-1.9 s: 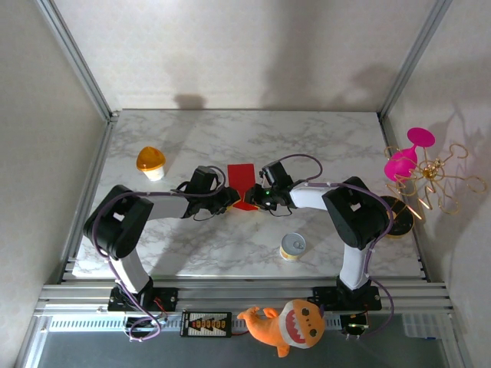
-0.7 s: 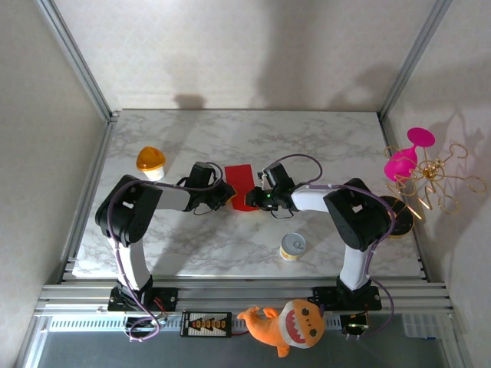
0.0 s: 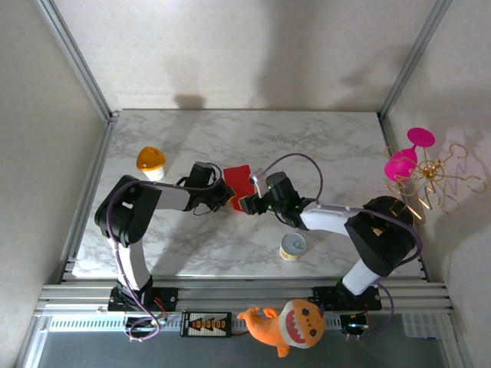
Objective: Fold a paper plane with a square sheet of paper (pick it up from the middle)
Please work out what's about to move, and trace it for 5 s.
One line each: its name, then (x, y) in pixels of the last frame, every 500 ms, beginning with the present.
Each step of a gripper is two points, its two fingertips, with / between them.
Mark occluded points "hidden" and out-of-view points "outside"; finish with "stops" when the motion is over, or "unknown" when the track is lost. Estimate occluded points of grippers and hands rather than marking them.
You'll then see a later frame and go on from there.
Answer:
red sheet of paper: (240, 189) (240, 189) (240, 189) (240, 189) (239, 189) (236, 191) (232, 196) stops
robot's left gripper: (234, 196)/(234, 196) (234, 195)/(234, 195) (234, 196)/(234, 196) (234, 196)/(234, 196) (234, 197)/(234, 197) (224, 193)/(226, 190) (224, 184)/(227, 181) (228, 189)/(229, 188) stops
robot's right gripper: (242, 200)/(255, 192) (235, 210)/(247, 195) (237, 210)/(245, 199) (238, 208)/(243, 202) (238, 207)/(241, 202) (236, 209)/(237, 208) (232, 216)/(232, 215) (231, 220)/(232, 219) (234, 211)/(235, 210) (236, 209)/(238, 208) (238, 208)/(239, 207)

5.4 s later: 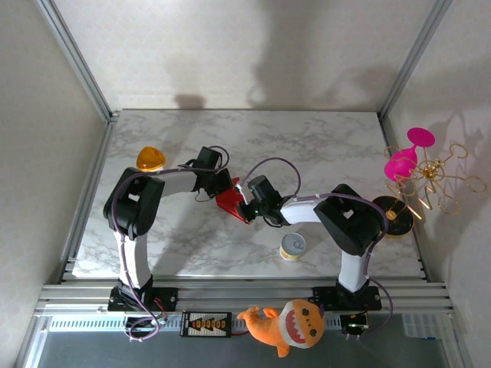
robot's left gripper: (231, 187)/(231, 187) (231, 187)/(231, 187) (227, 189)/(230, 188) (222, 199)/(225, 196) (231, 203)/(232, 201) (231, 205)/(232, 204) stops
robot's right gripper: (238, 208)/(239, 207) (238, 208)/(239, 207) (238, 208)/(239, 207) (238, 208)/(239, 208) (238, 208)/(239, 207) (238, 208)/(239, 207) (238, 208)/(239, 207) (237, 208)/(239, 206) (240, 200)/(246, 198) (238, 208)/(238, 208) (235, 213)/(235, 213)

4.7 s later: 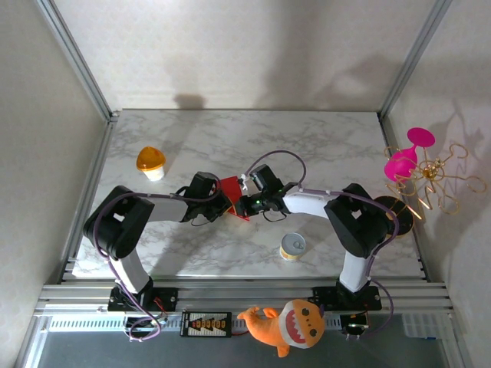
robot's left gripper: (230, 206)/(230, 206) (230, 206)/(230, 206) (230, 206)/(230, 206) (230, 206)/(231, 206) (231, 205)/(231, 205) (232, 204)/(232, 204) (233, 203)/(234, 202) (234, 200)/(235, 199) (230, 203)/(231, 202) (217, 197)/(218, 196) (222, 188)/(223, 188)
robot's right gripper: (236, 211)/(236, 211) (235, 215)/(236, 215) (236, 217)/(237, 216) (236, 217)/(237, 217) (241, 224)/(242, 224) (237, 211)/(237, 210) (239, 215)/(240, 215) stops

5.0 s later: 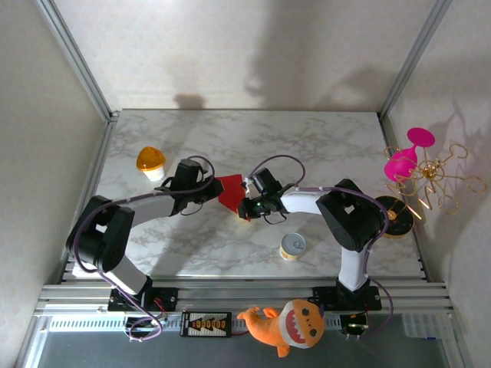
robot's left gripper: (221, 188)/(222, 187) (231, 201)/(231, 201) (231, 200)/(231, 200) (231, 200)/(231, 200) (231, 199)/(231, 199) (231, 193)/(236, 191) (216, 195)/(221, 190) (220, 201)/(224, 195) (224, 200)/(227, 196) (225, 199)/(229, 194) (230, 196)/(233, 193)
robot's right gripper: (240, 215)/(241, 215) (240, 215)/(241, 215) (237, 210)/(238, 210) (237, 211)/(238, 211) (248, 223)/(248, 223) (245, 204)/(248, 203) (240, 200)/(243, 200) (244, 202)/(248, 202) stops

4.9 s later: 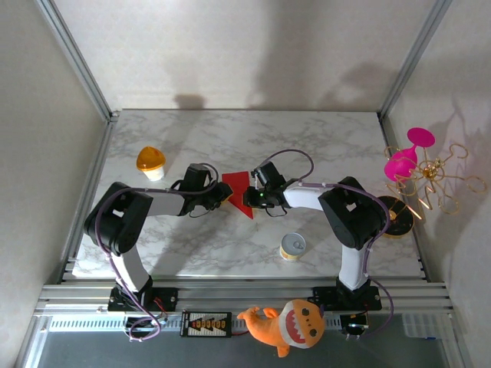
robot's left gripper: (229, 196)/(232, 193) (232, 194)/(235, 192) (232, 194)/(232, 194) (233, 191)/(233, 191) (232, 191)/(232, 191) (232, 191)/(232, 191) (230, 192)/(232, 190) (214, 186)/(217, 182) (223, 195)/(226, 192) (229, 196)/(232, 192) (229, 197)/(233, 193)

